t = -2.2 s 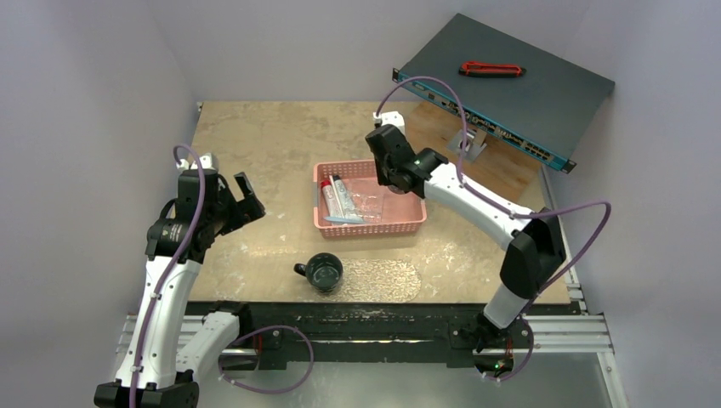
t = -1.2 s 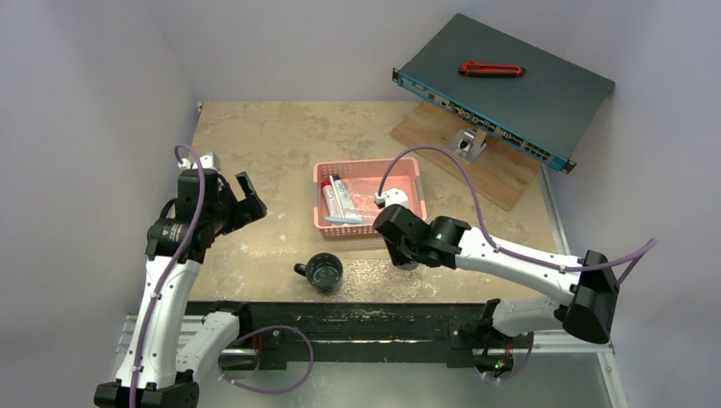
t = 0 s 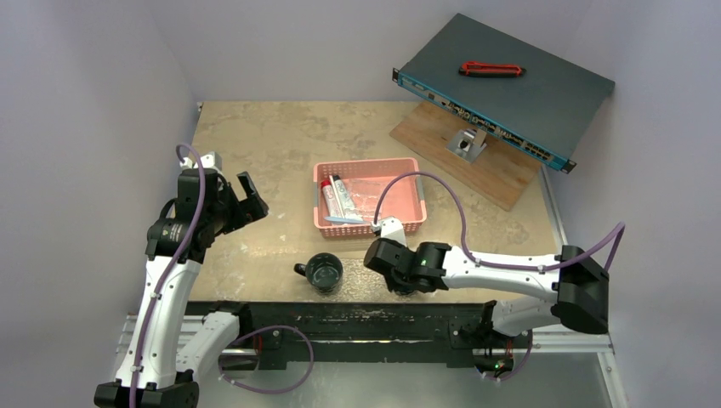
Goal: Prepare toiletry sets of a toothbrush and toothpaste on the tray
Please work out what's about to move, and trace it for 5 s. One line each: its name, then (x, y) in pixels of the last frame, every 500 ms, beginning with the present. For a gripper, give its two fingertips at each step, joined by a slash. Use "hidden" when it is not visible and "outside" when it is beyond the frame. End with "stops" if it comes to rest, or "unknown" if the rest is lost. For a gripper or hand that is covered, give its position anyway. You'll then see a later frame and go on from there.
clear plastic holder: (365, 200) (365, 200) (365, 200) hidden hidden (365, 200) (365, 200) (366, 199) (372, 192) (374, 188) (368, 208)
robot's right gripper: (392, 277)/(392, 277) (389, 277)/(395, 275) (375, 252)/(387, 247) (363, 218)/(377, 216) (359, 204)/(372, 204) (361, 194)/(374, 196) (362, 200)/(370, 201) (365, 199)/(368, 200) (371, 185)/(373, 185) (374, 185)/(376, 186) (364, 209)/(366, 209)

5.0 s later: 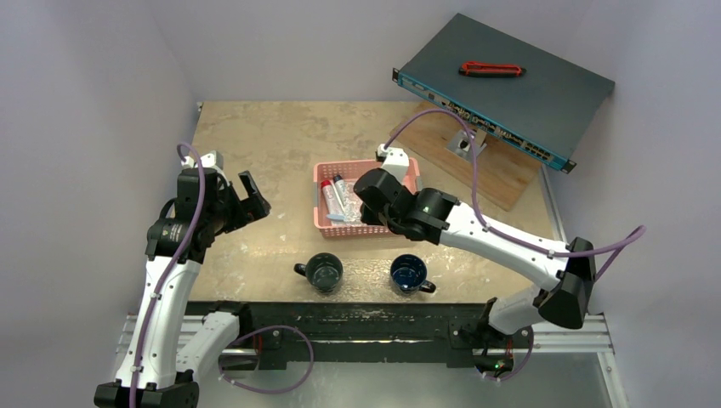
clear plastic holder: (368, 206) (366, 233) (363, 249) (363, 258) (364, 266) (364, 271) stops
robot's right gripper: (364, 207)/(367, 207) (368, 235)/(370, 235) (363, 252)/(365, 252) (364, 262)/(366, 262) (365, 270)/(367, 270) (362, 275)/(364, 275) (362, 276)/(364, 276) (362, 275)/(364, 276) (364, 278)/(366, 278) (364, 280)/(372, 281) (363, 273)/(374, 274)

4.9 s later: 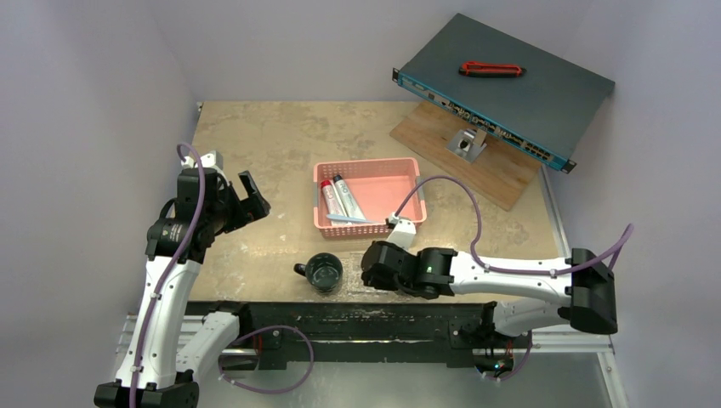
toothpaste tube with dark cap: (348, 198) (348, 198) (348, 198) (348, 198) (348, 198) (348, 199) (350, 200) (353, 197) (362, 179) (361, 199) (355, 239)
robot's left gripper: (233, 219)/(268, 205) (233, 219)/(268, 205) (234, 219)/(268, 205) (235, 219)/(269, 205) (236, 219)/(271, 206) (237, 218)/(271, 205) (237, 218)/(271, 205) (237, 218)/(271, 205) (244, 216)/(277, 205) (280, 215)/(307, 212) (300, 224)/(318, 225)
robot's right gripper: (364, 275)/(374, 276) (348, 251)/(363, 251) (356, 208)/(373, 205) (350, 194)/(368, 190) (343, 200)/(360, 195) (344, 197)/(358, 194) (344, 198)/(355, 196) (350, 194)/(353, 194) (356, 167)/(360, 166) (355, 190)/(358, 188) (348, 234)/(350, 230)

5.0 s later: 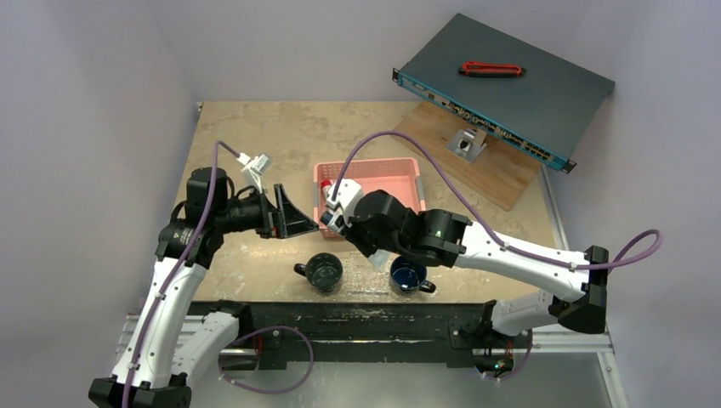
toothpaste tube with dark cap: (355, 239) (344, 255) (333, 259) (331, 260) (332, 260) (324, 259) (320, 251) (322, 245) (326, 240) stops
robot's left gripper: (300, 224)/(318, 225) (307, 245)/(321, 244) (311, 253)/(319, 253) (314, 253)/(317, 253) (314, 253)/(317, 254) (306, 251)/(310, 252) (296, 246)/(301, 248) (298, 242)/(301, 244) (304, 237)/(305, 238) stops
robot's right gripper: (348, 234)/(350, 231) (336, 254)/(338, 250) (324, 258)/(325, 254) (322, 260)/(323, 256) (322, 262)/(331, 245) (340, 234)/(355, 220) (349, 224)/(366, 216) (350, 240)/(359, 231) (350, 242)/(351, 235) stops

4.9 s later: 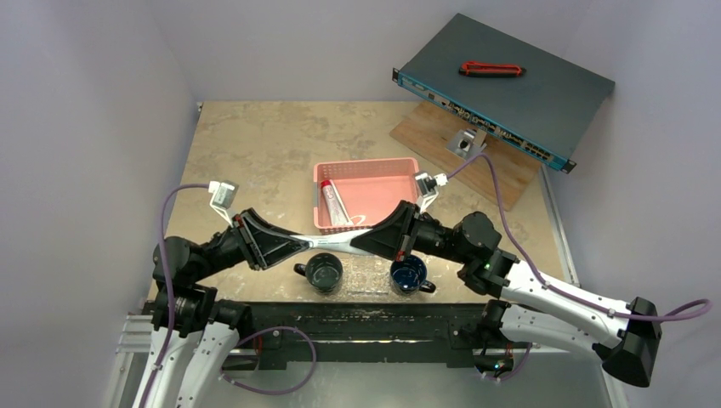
toothpaste tube with dark cap: (330, 242) (331, 245) (327, 251) (322, 258) (319, 264) (330, 257) (346, 250) (373, 248) (372, 251) (368, 251) (363, 254)
robot's left gripper: (307, 237)/(307, 240) (308, 238)/(309, 244) (310, 244)/(313, 254) (312, 255)/(313, 269) (315, 268)/(315, 272) (312, 255)/(316, 271) (301, 240)/(315, 257) (293, 237)/(313, 253) stops
robot's right gripper: (351, 241)/(351, 239) (353, 242)/(353, 242) (346, 248)/(346, 248) (339, 253)/(339, 253) (335, 250)/(335, 250) (339, 250)/(339, 250) (353, 242)/(353, 242) (376, 241)/(376, 241) (373, 245)/(373, 245) (370, 246)/(370, 246) (364, 248)/(364, 248)

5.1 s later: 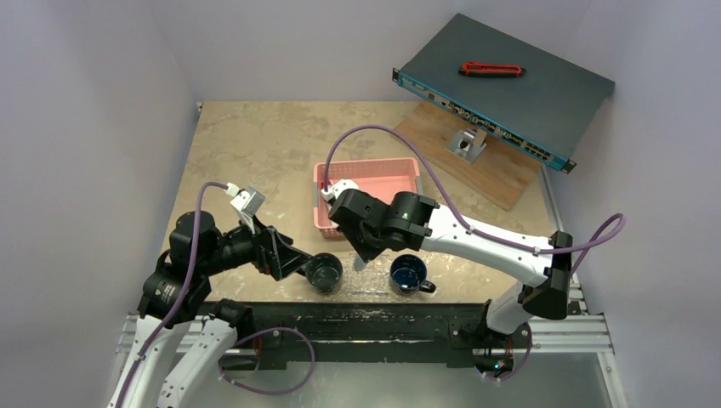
robot's right gripper: (363, 249)/(363, 249) (363, 254)/(363, 254) (360, 255)/(360, 255) (358, 256)/(359, 255) (348, 249)/(358, 241) (343, 204)/(356, 197) (336, 199)/(349, 194) (331, 202)/(343, 198) (328, 207)/(339, 203) (332, 206)/(334, 205) (337, 201)/(337, 201)

